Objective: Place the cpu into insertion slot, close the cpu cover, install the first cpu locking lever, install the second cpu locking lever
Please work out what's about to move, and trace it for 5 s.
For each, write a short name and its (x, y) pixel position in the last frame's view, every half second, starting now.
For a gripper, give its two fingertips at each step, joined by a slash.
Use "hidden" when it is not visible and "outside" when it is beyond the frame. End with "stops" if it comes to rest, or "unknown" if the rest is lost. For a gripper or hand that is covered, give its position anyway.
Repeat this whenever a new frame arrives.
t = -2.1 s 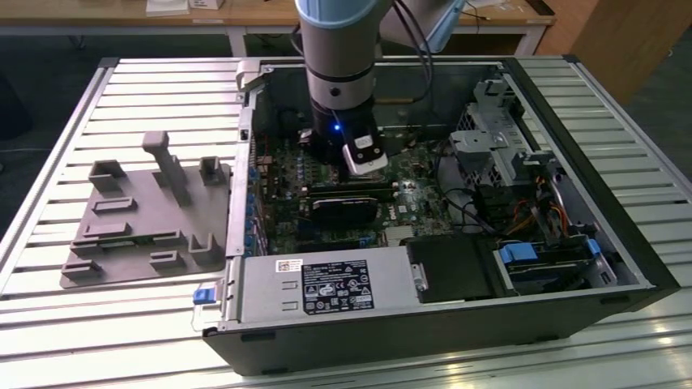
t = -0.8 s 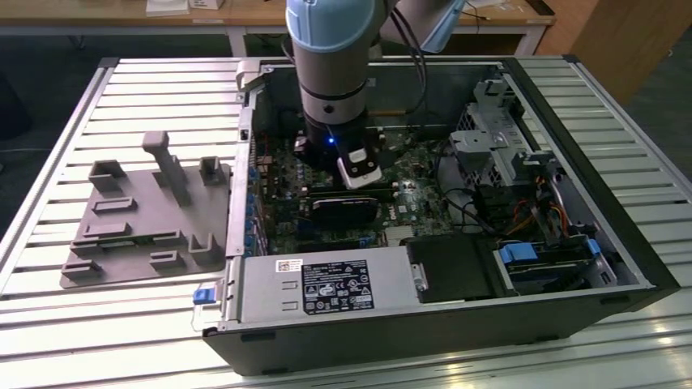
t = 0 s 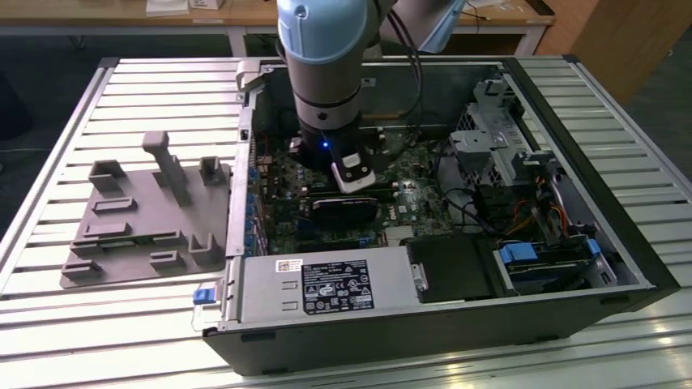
gripper: (335, 185)/(335, 185) (330, 184)/(330, 184) (329, 184)/(329, 184) (329, 184)/(329, 184) (329, 181)/(329, 181) (329, 174)/(329, 174) (329, 166)/(329, 166) (330, 163)/(330, 163) (333, 164)/(333, 164) (338, 164)/(338, 164) (339, 164)/(339, 164)

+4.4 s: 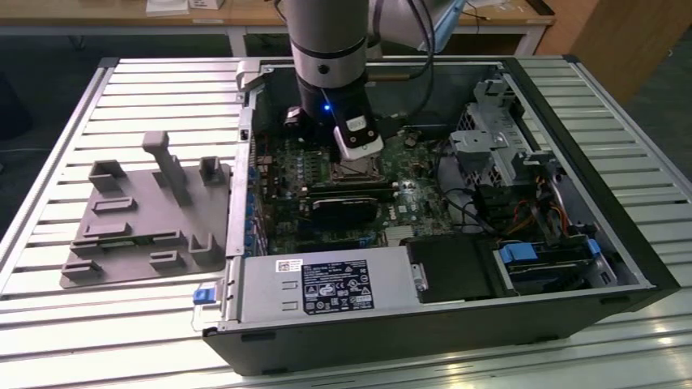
gripper: (337, 164)/(337, 164) (339, 164)/(339, 164) (341, 165)/(340, 165) (345, 167)/(345, 167) (350, 170)/(349, 170) (351, 173)/(351, 173) (349, 177)/(348, 177) (343, 180)/(343, 180) (340, 182)/(339, 182) stops

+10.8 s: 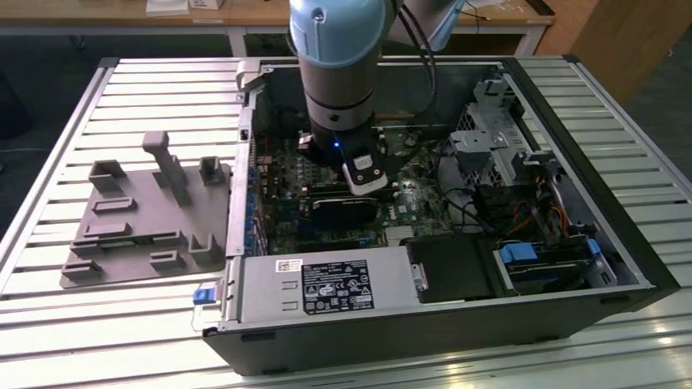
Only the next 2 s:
gripper: (344, 180)/(343, 180) (354, 179)/(354, 179) (359, 178)/(359, 178) stops

